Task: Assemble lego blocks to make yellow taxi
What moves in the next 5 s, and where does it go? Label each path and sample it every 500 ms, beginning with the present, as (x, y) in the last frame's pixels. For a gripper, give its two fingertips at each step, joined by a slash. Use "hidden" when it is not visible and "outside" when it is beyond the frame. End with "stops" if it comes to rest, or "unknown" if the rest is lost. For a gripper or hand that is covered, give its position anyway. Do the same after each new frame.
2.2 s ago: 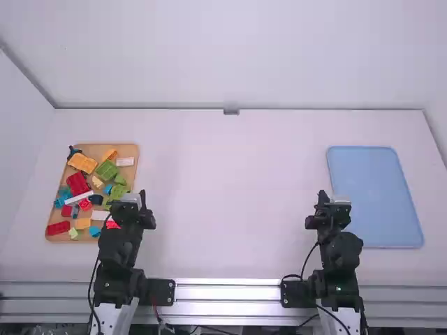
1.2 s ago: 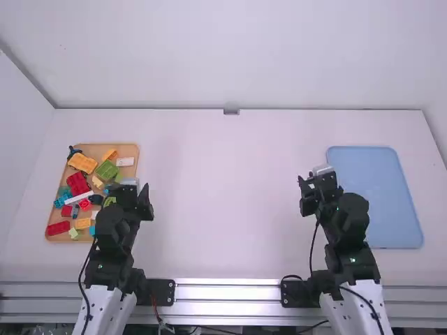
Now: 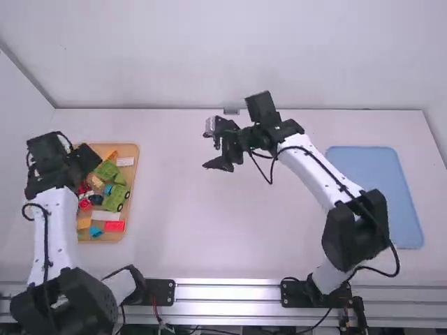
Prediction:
yellow lego car base with wheels: hidden (82, 164) (82, 164) (82, 164) (82, 164) (83, 165) (84, 166) (84, 166) (84, 166) (77, 154) (131, 150)
robot's left gripper: (68, 175)/(92, 155) (43, 193)/(61, 166) (61, 156)/(83, 135) (76, 166)/(95, 149) (79, 169)/(93, 155) (79, 170)/(90, 157) (80, 176)/(92, 161) (82, 175)/(97, 162) (87, 173)/(96, 165) (75, 163)/(88, 154) (129, 155)/(145, 152)
robot's right gripper: (204, 165)/(204, 136) (196, 165)/(193, 135) (196, 164)/(193, 134) (197, 163)/(196, 133) (197, 163)/(196, 134) (197, 162)/(197, 133) (198, 162)/(197, 133) (198, 163)/(197, 134) (198, 162)/(198, 133) (203, 159)/(203, 131) (203, 157)/(207, 130)

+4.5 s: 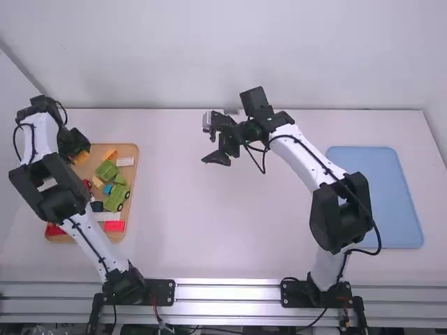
yellow lego car base with wheels: (77, 154) (131, 150) (184, 158) (216, 173) (217, 184) (219, 196) (219, 203) stops
robot's left gripper: (75, 163)/(88, 154) (129, 155)/(145, 152) (177, 167)/(190, 174) (217, 185)/(223, 198) (216, 193)/(216, 208) (213, 192)/(213, 218) (198, 160)/(206, 187) (115, 152)/(145, 147) (75, 186)/(95, 161) (49, 210)/(61, 180) (47, 218)/(64, 189)
robot's right gripper: (203, 159)/(203, 131) (203, 157)/(207, 130) (219, 153)/(229, 129) (236, 162)/(246, 134) (244, 168)/(252, 140) (244, 168)/(251, 139) (234, 167)/(240, 136) (205, 156)/(213, 126) (199, 160)/(205, 132) stops

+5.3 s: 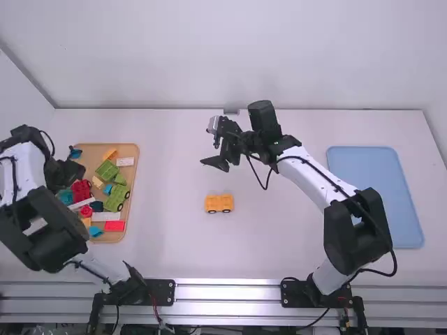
small yellow lego brick: (98, 182) (98, 182) (98, 182) (98, 182) (99, 183) (99, 184) (99, 185) (97, 182) (126, 170) (201, 151) (216, 152)
large green lego block: (107, 170) (107, 170) (107, 170) (111, 167) (116, 163) stops
robot's left gripper: (57, 206)/(79, 181) (75, 191)/(90, 177) (82, 192)/(94, 180) (91, 188)/(104, 176) (92, 189)/(106, 177) (95, 192)/(105, 182) (98, 190)/(104, 184) (100, 190)/(103, 188) (100, 159)/(105, 156) (194, 153)/(199, 155) (213, 155)/(217, 158)
robot's right gripper: (202, 160)/(207, 131) (205, 159)/(211, 131) (206, 158)/(213, 130) (207, 159)/(213, 130) (208, 160)/(214, 132) (208, 159)/(214, 131) (208, 159)/(214, 131) (208, 160)/(214, 132) (209, 152)/(218, 126) (217, 145)/(227, 124) (226, 157)/(233, 142)

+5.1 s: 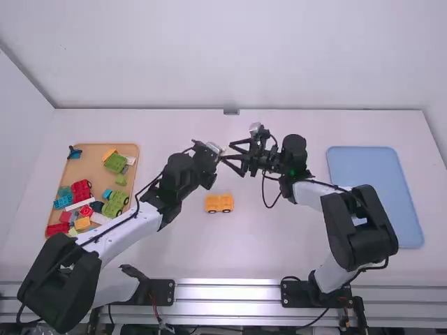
small yellow lego brick: (219, 153) (224, 151) (227, 151) (229, 152) (230, 155) (223, 157) (223, 156) (222, 156) (221, 155) (232, 169) (243, 183)
robot's left gripper: (215, 154)/(219, 157) (221, 151)/(226, 154) (224, 152)/(228, 155) (217, 148)/(234, 159) (215, 153)/(233, 171) (223, 152)/(227, 175) (225, 159)/(225, 169) (225, 157)/(225, 164) (224, 156)/(225, 164) (212, 169)/(216, 172) (237, 177)/(240, 183)
robot's right gripper: (223, 158)/(230, 144) (221, 154)/(228, 143) (219, 153)/(225, 144) (219, 149)/(222, 144) (230, 149)/(232, 143) (220, 159)/(219, 151) (219, 161)/(218, 153) (220, 161)/(219, 150) (221, 164)/(219, 145) (242, 146)/(258, 129) (277, 146)/(304, 131)

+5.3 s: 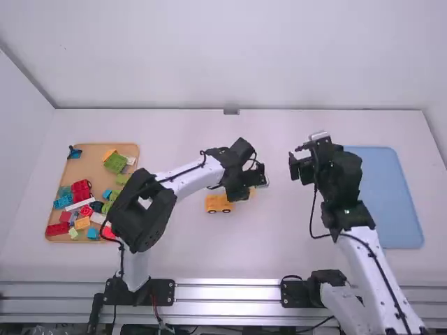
small yellow lego brick: (249, 192) (250, 195) (251, 198) (252, 201) (252, 201) (252, 200) (252, 200) (252, 200) (252, 200) (251, 197) (249, 194)
robot's left gripper: (244, 190)/(246, 197) (247, 199)/(247, 206) (249, 194)/(249, 206) (247, 185)/(245, 212) (219, 158)/(220, 185) (209, 177)/(207, 205) (208, 180)/(210, 207) (215, 189)/(217, 214) (218, 189)/(220, 215) (218, 189)/(220, 215) (219, 194)/(221, 218)
robot's right gripper: (290, 152)/(322, 141) (302, 158)/(336, 151) (296, 155)/(328, 147) (297, 155)/(329, 146) (274, 160)/(296, 143) (256, 170)/(270, 148) (253, 186)/(261, 162) (251, 208)/(253, 184) (251, 204)/(252, 189) (251, 201)/(251, 194) (251, 198)/(251, 191)

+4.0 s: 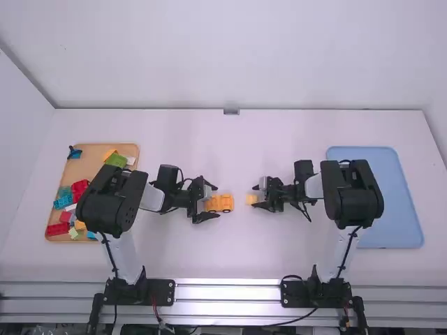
small yellow lego brick: (252, 200) (251, 197) (249, 194) (244, 194) (232, 199) (229, 201) stops
robot's left gripper: (218, 189)/(220, 215) (218, 189)/(220, 215) (219, 194)/(221, 218) (225, 200)/(225, 213) stops
robot's right gripper: (251, 204)/(252, 189) (251, 201)/(251, 194) (251, 198)/(251, 191) (243, 197)/(243, 190) (230, 203)/(230, 195) (230, 204)/(229, 197) (229, 204)/(229, 197) (229, 204)/(228, 197) (230, 206)/(230, 195) (230, 206)/(230, 198) (230, 210)/(229, 197)

